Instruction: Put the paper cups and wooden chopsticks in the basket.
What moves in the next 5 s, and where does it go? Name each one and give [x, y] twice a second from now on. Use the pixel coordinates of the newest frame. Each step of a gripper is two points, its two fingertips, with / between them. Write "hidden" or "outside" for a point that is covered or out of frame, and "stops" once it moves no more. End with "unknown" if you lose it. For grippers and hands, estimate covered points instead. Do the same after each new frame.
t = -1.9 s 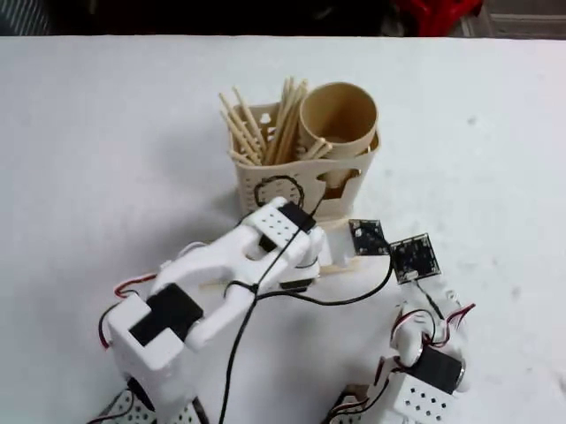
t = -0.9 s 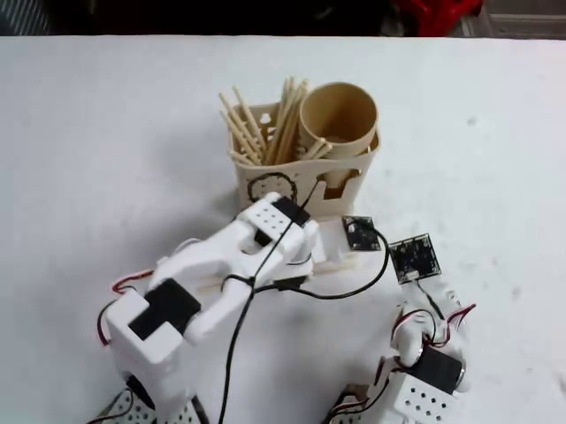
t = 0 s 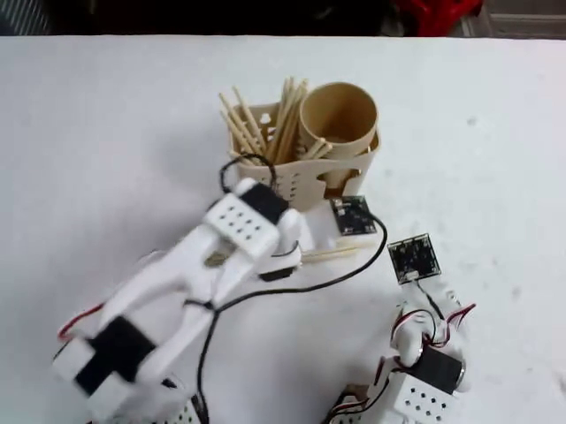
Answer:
wooden chopstick: [274, 258] [277, 201] [261, 64] [280, 137] [290, 163] stops
wooden chopstick: [295, 257] [295, 257] [295, 257] [295, 257] [295, 257] [295, 257] [295, 257] [295, 257] [295, 257] [294, 255] [290, 230]
wooden chopstick: [279, 262] [279, 262] [279, 262] [279, 262] [279, 262] [279, 262] [279, 262] [279, 262] [279, 263] [280, 261] [277, 237]
wooden chopstick: [252, 258] [252, 258] [252, 258] [252, 258] [252, 258] [252, 258] [252, 258] [252, 258] [251, 258] [245, 260] [234, 260]
left gripper: [273, 246]/[274, 253] [279, 193]/[283, 200] [256, 45]/[267, 48] [257, 56]/[275, 61] [265, 109]/[286, 115] [276, 199]/[287, 219] [275, 239]/[282, 263] [273, 237]/[280, 261] [278, 240]/[282, 261] [279, 249]/[282, 258] [276, 228]/[280, 237]
right gripper: [412, 305]/[421, 303] [412, 305]/[421, 303] [412, 305]/[421, 303] [412, 305]/[421, 303] [412, 305]/[421, 303] [414, 305]/[423, 303] [430, 306]/[438, 306] stops

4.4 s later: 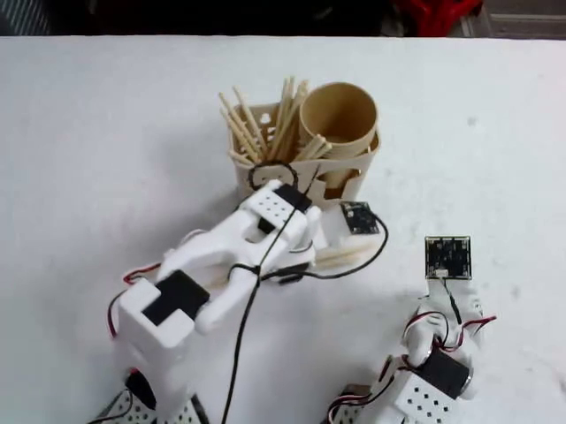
wooden chopstick: [294, 259] [290, 240] [288, 186] [286, 132] [281, 91] [281, 83] [279, 89] [266, 118] [256, 141] stops
wooden chopstick: [280, 265] [277, 246] [277, 198] [277, 150] [281, 107] [283, 99] [282, 104] [275, 127] [270, 146] stops
wooden chopstick: [248, 260] [234, 260] stops
left gripper: [279, 252]/[282, 261] [277, 238]/[279, 246] [274, 189]/[281, 199] [272, 141]/[283, 151] [274, 88]/[292, 99] [276, 78]/[295, 88] [277, 78]/[297, 88] [278, 78]/[300, 88] [278, 88]/[300, 99] [268, 137]/[286, 152] [259, 186]/[273, 205]

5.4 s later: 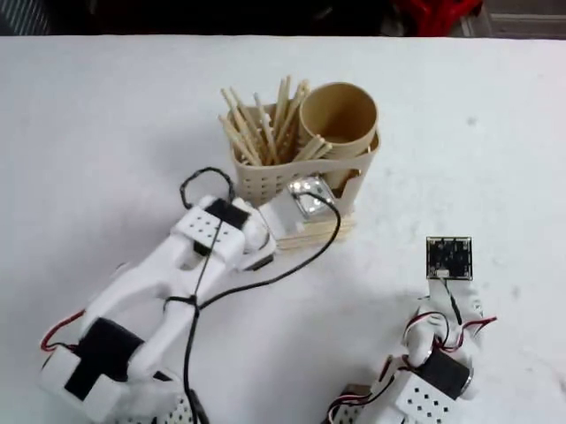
wooden chopstick: [232, 261] [232, 261] [232, 261] [232, 261] [232, 261] [232, 261] [232, 261] [241, 242] [263, 155] [283, 62] hidden
left gripper: [251, 225]/[262, 247] [255, 233]/[264, 256] [261, 236]/[267, 259] [265, 240]/[269, 262] [268, 245]/[271, 266] [252, 228]/[257, 249] [258, 240]/[261, 252] [268, 223]/[271, 230] [279, 128]/[287, 135] [290, 24]/[302, 33] [293, 28]/[316, 42]

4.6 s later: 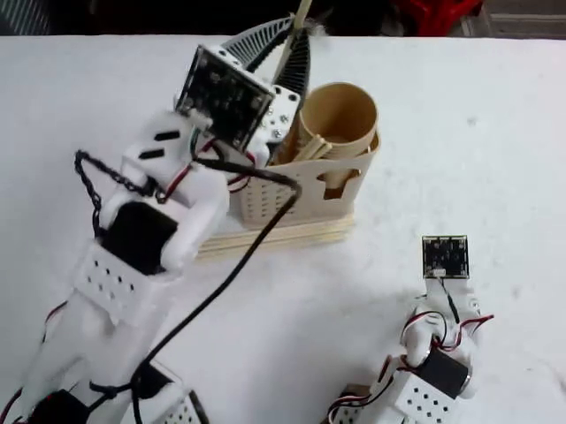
wooden chopstick: [286, 57] hidden [283, 132] stops
wooden chopstick: [267, 246] [267, 246] [267, 246] [267, 248] [265, 251] [263, 259] [263, 262] [263, 259] [263, 254] [267, 241] [284, 166]
wooden chopstick: [266, 244] [266, 244] [266, 244] [266, 246] [264, 253] [263, 266] stops
left gripper: [294, 18]/[306, 26] [293, 31]/[318, 46] [279, 218]/[288, 243] [273, 220]/[280, 245] [269, 225]/[275, 250] [271, 236]/[275, 259] [270, 242]/[273, 259] [268, 242]/[271, 255] [269, 241]/[271, 251] [273, 232]/[275, 239] [290, 153]/[296, 159]

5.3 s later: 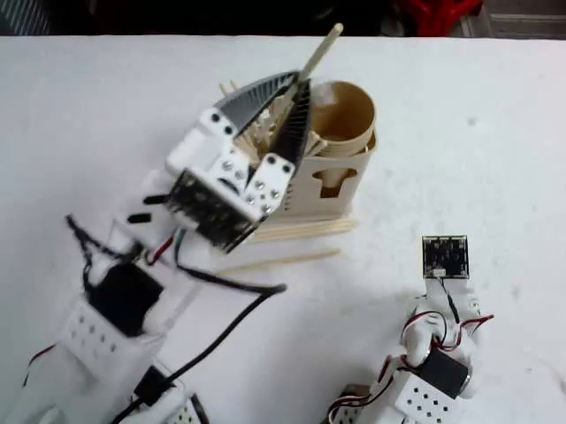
wooden chopstick: [294, 93] [285, 106] [282, 142] [282, 160] stops
wooden chopstick: [264, 265] [264, 265] [264, 265] [263, 264] [263, 262] [264, 255] [268, 221] [293, 105] hidden [283, 138] [283, 138]
left gripper: [299, 72]/[310, 79] [294, 73]/[308, 83] [284, 144]/[300, 161] [273, 241]/[280, 265] [271, 243]/[276, 263] [276, 246]/[278, 253] [275, 210]/[279, 217] [296, 87]/[306, 95] [285, 46]/[306, 57] [212, 66]/[237, 74] [176, 156]/[200, 159]

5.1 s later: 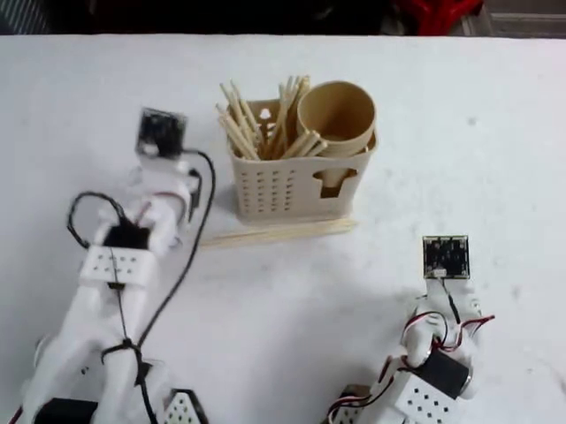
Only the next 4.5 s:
wooden chopstick: [277, 237] [277, 237] [277, 242] [277, 248] stops
wooden chopstick: [276, 231] [276, 231] [276, 236] [277, 241] stops
left gripper: [172, 177]/[195, 179] [180, 205]/[201, 211] [181, 221]/[202, 229] [181, 233]/[201, 244] [189, 247]/[206, 260] [230, 266]/[240, 285] [268, 250]/[273, 274] [284, 236]/[289, 260] [284, 237]/[290, 258] [281, 238]/[286, 252]

